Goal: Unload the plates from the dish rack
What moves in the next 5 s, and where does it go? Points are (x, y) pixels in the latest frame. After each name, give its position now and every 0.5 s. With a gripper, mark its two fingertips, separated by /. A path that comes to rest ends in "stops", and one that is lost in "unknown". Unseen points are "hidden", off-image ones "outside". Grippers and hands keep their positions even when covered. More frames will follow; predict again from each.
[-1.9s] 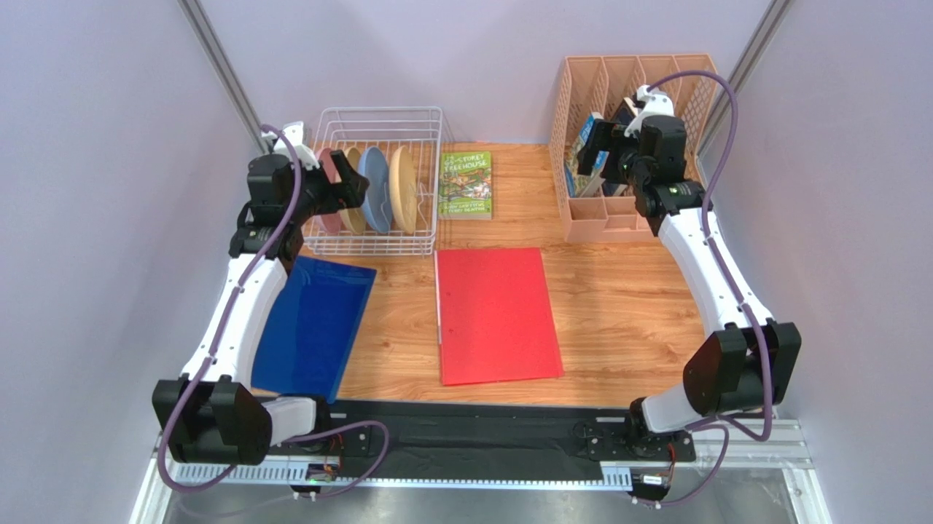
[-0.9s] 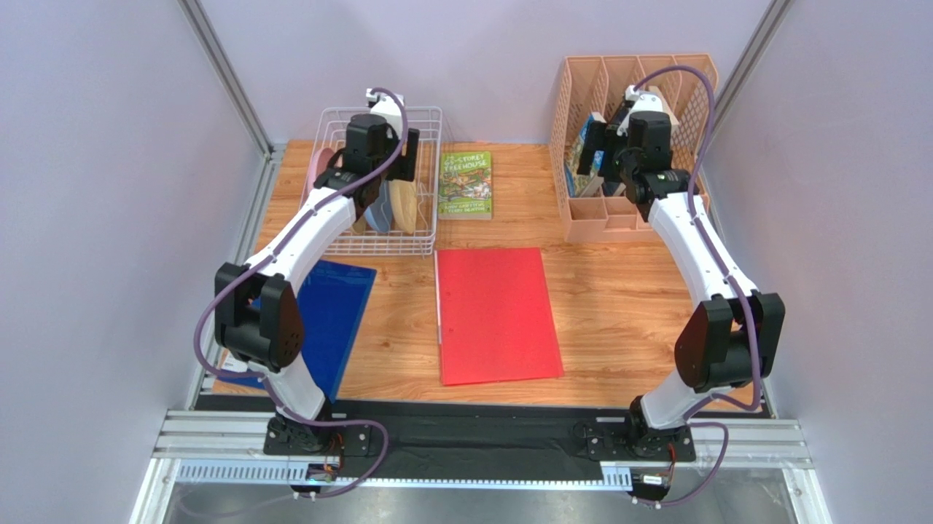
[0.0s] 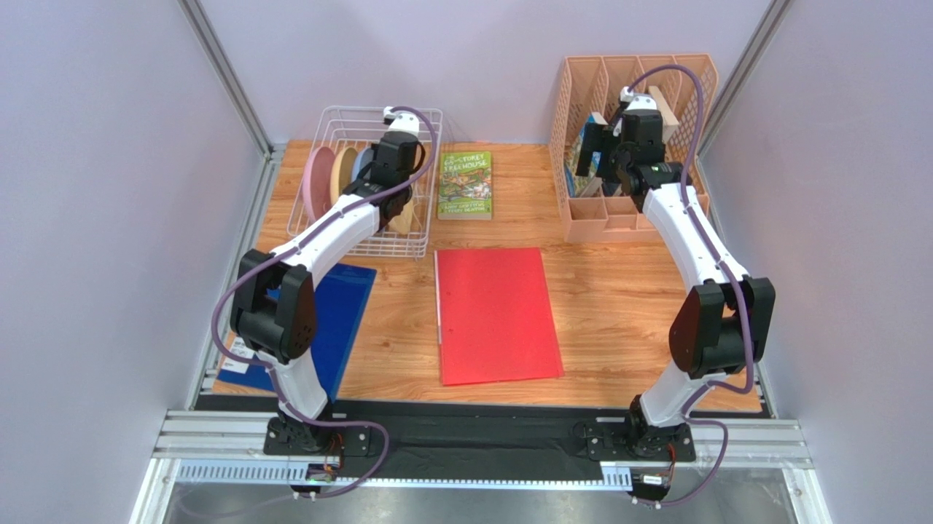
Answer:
yellow plate: (401, 188) (398, 186) (398, 175) (402, 156) (448, 175) (485, 203) (490, 205) (536, 222) (590, 278) (607, 292) (611, 300)
robot's left gripper: (385, 170)/(385, 170) (384, 167)/(384, 167) (387, 158)/(387, 158) (384, 138)/(384, 138) (403, 131)/(403, 131) (448, 187)/(448, 187) (450, 187)/(450, 187) (427, 192)/(467, 197) (395, 181)/(437, 184) (382, 183)/(424, 185) (372, 185)/(413, 185)
robot's right gripper: (584, 163)/(626, 169) (582, 165)/(623, 170) (579, 167)/(620, 172) (578, 167)/(618, 173) (541, 176)/(574, 183) (511, 198)/(539, 204) (530, 212)/(530, 212) (575, 233)/(575, 233) (630, 304)/(630, 304) (644, 316)/(645, 317) (637, 303)/(664, 328)

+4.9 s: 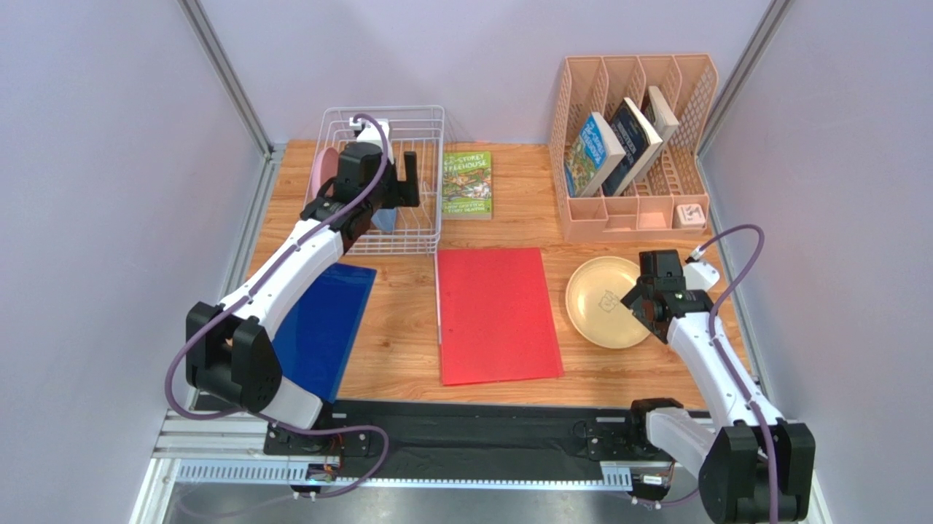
blue plate: (382, 189) (382, 189) (382, 189) (384, 187) (384, 173) hidden (480, 201) (490, 201) (543, 219) (593, 258) (619, 292)
robot's left gripper: (375, 185)/(415, 186) (355, 181)/(396, 179) (358, 178)/(385, 176) (362, 179)/(362, 179) (372, 167)/(372, 167) (365, 146)/(365, 146) (433, 169)/(433, 169) (465, 183)/(465, 183) (443, 188)/(477, 190) (404, 176)/(446, 180) (401, 181)/(442, 186)
robot's right gripper: (636, 305)/(660, 327) (647, 258)/(680, 286) (629, 244)/(663, 266) (617, 244)/(651, 264) (614, 244)/(648, 263) (606, 237)/(641, 254) (555, 216)/(584, 226) (526, 211)/(548, 219) (558, 229)/(558, 229) (636, 298)/(637, 298) (647, 322)/(647, 322)

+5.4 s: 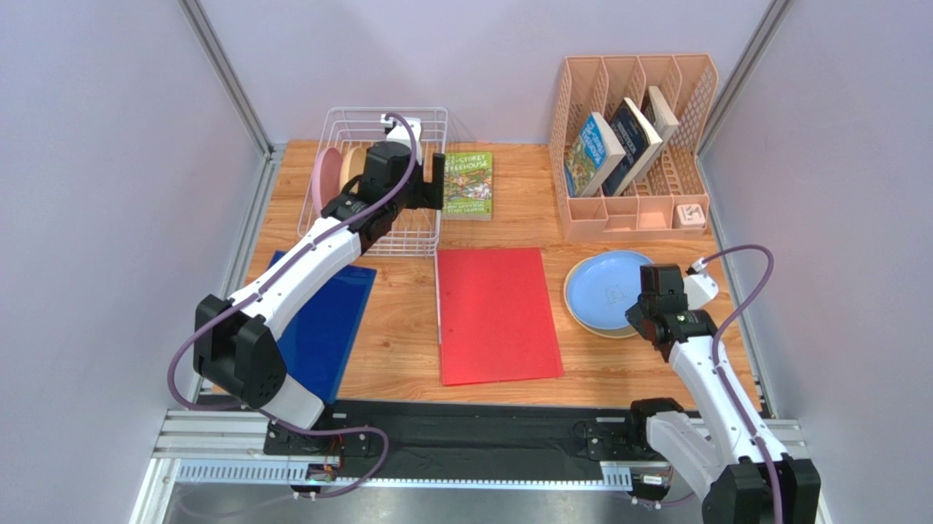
yellow plate: (353, 188) (353, 188) (353, 188) hidden hidden hidden (348, 150) (483, 195) (492, 198) (521, 208) (579, 244)
robot's left gripper: (398, 182)/(439, 186) (389, 184)/(430, 187) (342, 177)/(384, 175) (338, 190)/(366, 190) (341, 189)/(341, 189) (345, 180)/(345, 180) (332, 160)/(332, 160) (433, 180)/(433, 180) (467, 195)/(467, 195) (454, 200)/(483, 201) (387, 179)/(429, 183)
robot's right gripper: (637, 316)/(640, 320) (622, 302)/(647, 327) (614, 231)/(643, 251) (595, 234)/(624, 249) (588, 237)/(616, 252) (586, 237)/(613, 251) (580, 236)/(608, 249) (548, 217)/(573, 226) (531, 214)/(552, 221) (549, 229)/(550, 230) (624, 284)/(624, 285)

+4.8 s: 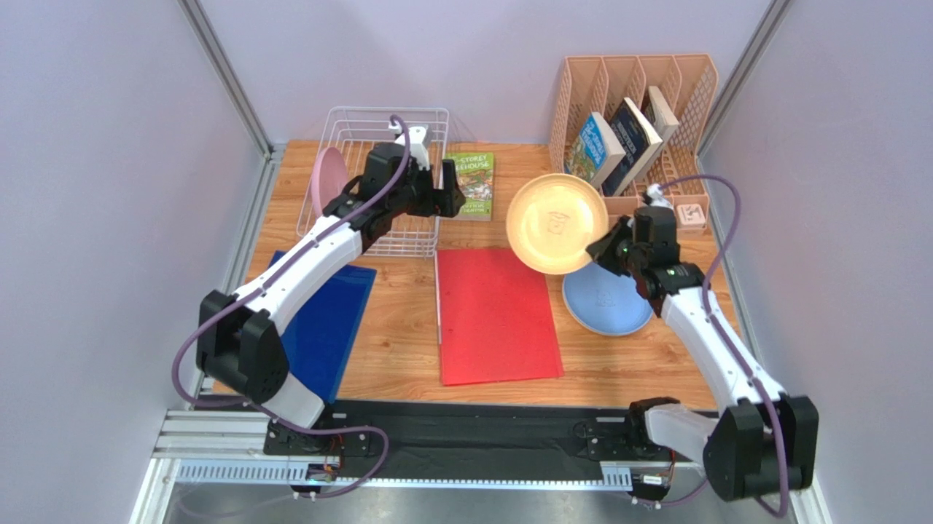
yellow plate: (557, 223) (600, 265) (611, 285) stops
pink plate: (327, 188) (327, 188) (327, 188) hidden hidden hidden hidden (322, 169) (317, 153) (383, 154) (429, 169)
robot's left gripper: (427, 196)/(464, 199) (365, 174)/(410, 179) (356, 177)/(401, 181) (338, 181)/(382, 181) (306, 188)/(347, 184) (308, 194)/(322, 191) (308, 194)/(308, 194) (309, 185)/(309, 185) (296, 161)/(296, 161) (357, 163)/(357, 163) (391, 181)/(391, 181)
robot's right gripper: (592, 250)/(592, 251) (633, 307)/(633, 307) (633, 312)/(638, 316) (626, 277)/(652, 299) (598, 228)/(624, 244) (585, 221)/(611, 235) (572, 223)/(598, 235) (567, 224)/(594, 234) (537, 214)/(564, 221) (480, 195)/(500, 200) (456, 179)/(469, 182)

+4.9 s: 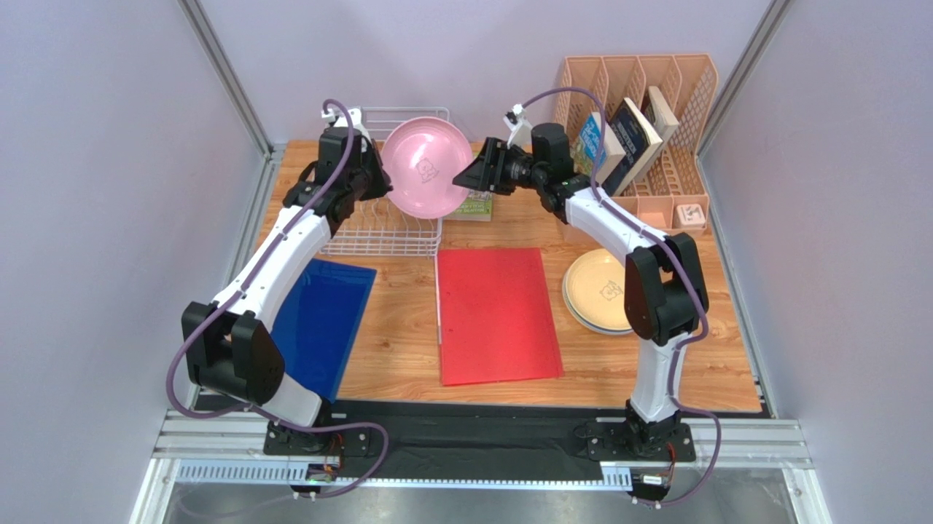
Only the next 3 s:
pink plate: (427, 167) (437, 177) (557, 212) (612, 273) (612, 279) (612, 287) (612, 288)
robot's left gripper: (388, 179)/(388, 179) (394, 189)/(401, 188) (361, 183)/(401, 176) (360, 182)/(400, 177) (360, 185)/(400, 180) (359, 183)/(399, 179) (354, 180)/(395, 176)
robot's right gripper: (456, 180)/(471, 183) (463, 185)/(467, 186) (577, 223)/(581, 225) (634, 292)/(639, 296) (622, 288)/(646, 309) (632, 257)/(664, 281) (614, 236)/(651, 254)

